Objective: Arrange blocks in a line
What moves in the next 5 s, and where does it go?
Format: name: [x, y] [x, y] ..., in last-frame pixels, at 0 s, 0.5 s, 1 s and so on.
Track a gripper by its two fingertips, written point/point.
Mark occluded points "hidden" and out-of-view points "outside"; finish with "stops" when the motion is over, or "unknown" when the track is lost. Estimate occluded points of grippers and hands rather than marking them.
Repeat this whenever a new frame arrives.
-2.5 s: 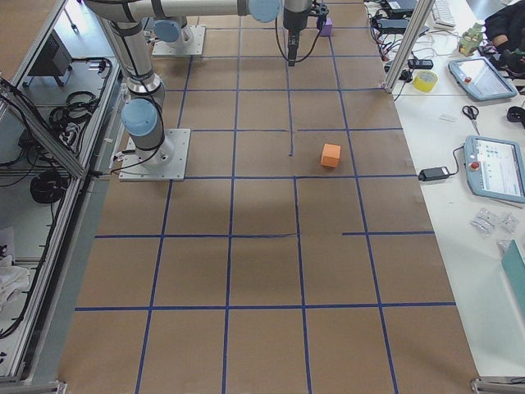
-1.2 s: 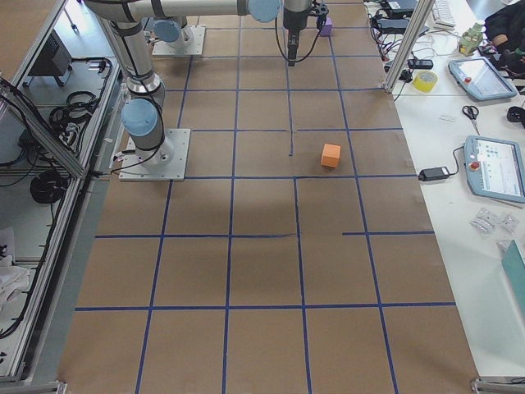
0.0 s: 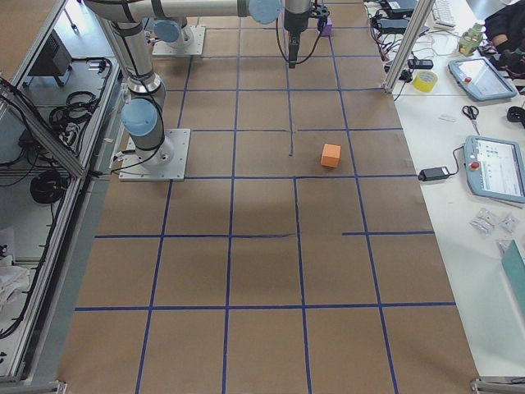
orange block: [331, 156] [331, 156] [331, 156] [331, 156] [331, 156] [331, 156] [332, 156] [330, 145] [325, 116] [319, 88] [314, 76]
robot's right gripper: [294, 52]/[292, 68] [302, 62]/[299, 78] [315, 99]/[311, 116] [322, 123]/[319, 140] [328, 139]/[326, 156] [331, 146]/[329, 162] [331, 150]/[330, 161] [332, 145]/[331, 155] [324, 105]/[326, 114] [318, 77]/[322, 84] [314, 71]/[318, 78]

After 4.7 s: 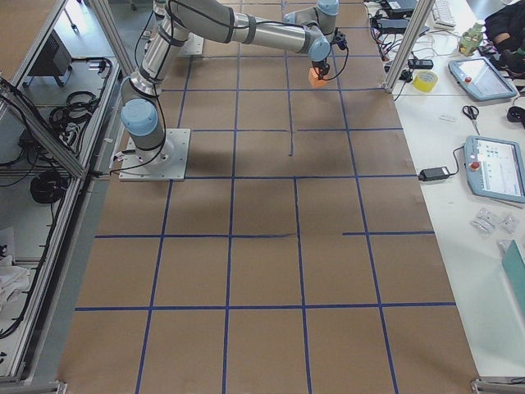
orange block: [317, 77] [313, 76] [310, 76] [308, 77] stops
robot's left gripper: outside outside outside outside outside outside outside outside outside outside/[298, 4] [305, 14]/[307, 25]
robot's right gripper: [317, 72]/[321, 80] [312, 70]/[316, 78] [309, 71]/[311, 78] [307, 72]/[309, 80] [306, 73]/[308, 81] [305, 74]/[307, 81] [305, 75]/[307, 82] [306, 69]/[310, 81] [311, 61]/[313, 75] [303, 55]/[302, 71] [292, 59]/[289, 75]

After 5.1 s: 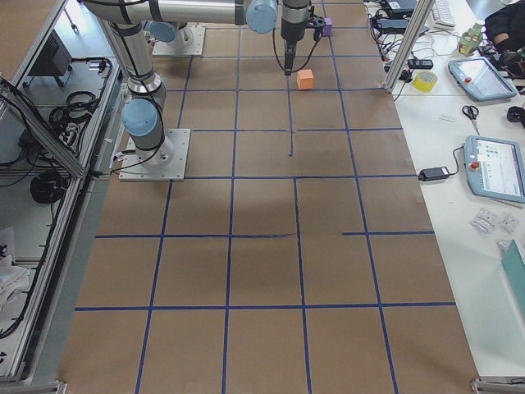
orange block: [305, 80] [305, 80] [305, 80] [305, 80] [305, 80] [306, 77] [310, 64] [312, 52] [311, 41] [311, 30] [310, 23]
robot's left gripper: [306, 17]/[308, 29] [312, 39]/[313, 51] [314, 59]/[317, 70] [310, 68]/[314, 79] [305, 75]/[310, 85] [305, 78]/[308, 85] [309, 65]/[312, 72] [312, 49]/[316, 55] [312, 36]/[316, 42] [312, 27]/[314, 33] [310, 23]/[311, 29]

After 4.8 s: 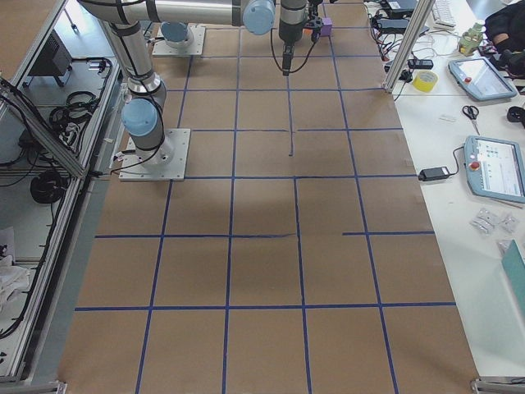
robot's left gripper: [311, 24]/[312, 30] [310, 21]/[311, 27] [314, 20]/[314, 26] [314, 21]/[314, 27] [313, 22]/[313, 28] [312, 23]/[313, 29] [311, 24]/[311, 30] [311, 21]/[312, 30] [309, 11]/[310, 21] outside/[306, 8] outside/[297, 2]

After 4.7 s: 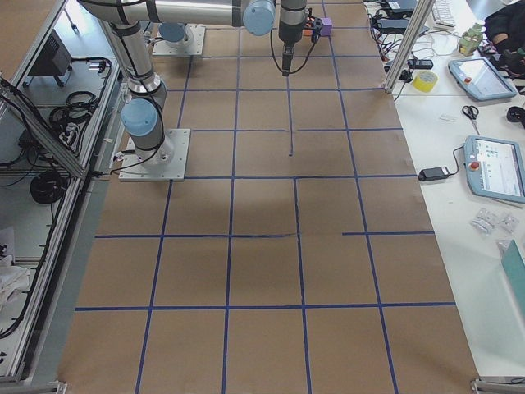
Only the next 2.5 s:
robot's left gripper: outside/[302, 5] outside/[295, 0] outside outside stops

